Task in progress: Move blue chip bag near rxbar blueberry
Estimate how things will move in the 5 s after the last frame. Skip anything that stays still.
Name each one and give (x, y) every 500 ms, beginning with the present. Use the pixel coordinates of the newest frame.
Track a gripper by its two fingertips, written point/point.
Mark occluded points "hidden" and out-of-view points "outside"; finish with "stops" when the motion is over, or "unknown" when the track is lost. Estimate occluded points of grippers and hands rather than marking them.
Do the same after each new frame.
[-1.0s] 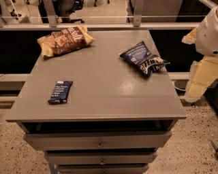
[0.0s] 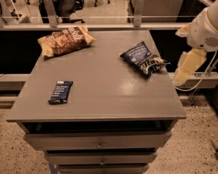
blue chip bag: (144, 59) (144, 59) (144, 59) (144, 59) (144, 58) (143, 56) (139, 54) (136, 45) (131, 46) (114, 52) (100, 58)
robot gripper with yellow fingers: (176, 83)/(176, 33) (161, 72)/(171, 29) (148, 69)/(162, 34) (138, 68)/(155, 41) (135, 68)/(149, 48) (136, 63)/(145, 51) (136, 56)/(140, 50) (135, 47)/(139, 41) (130, 48)/(135, 41) (113, 54)/(118, 47) (99, 60)/(104, 53)

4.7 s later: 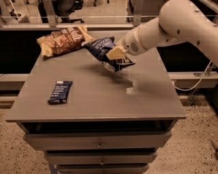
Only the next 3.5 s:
blue chip bag: (108, 54) (96, 60) (84, 65) (77, 68) (73, 71) stops
robot gripper with yellow fingers: (107, 56)/(112, 49) (95, 62)/(100, 55) (84, 67)/(89, 60) (77, 70)/(82, 63) (73, 73)/(78, 66) (68, 81)/(81, 60) (76, 78)/(93, 49) (85, 73)/(104, 40)

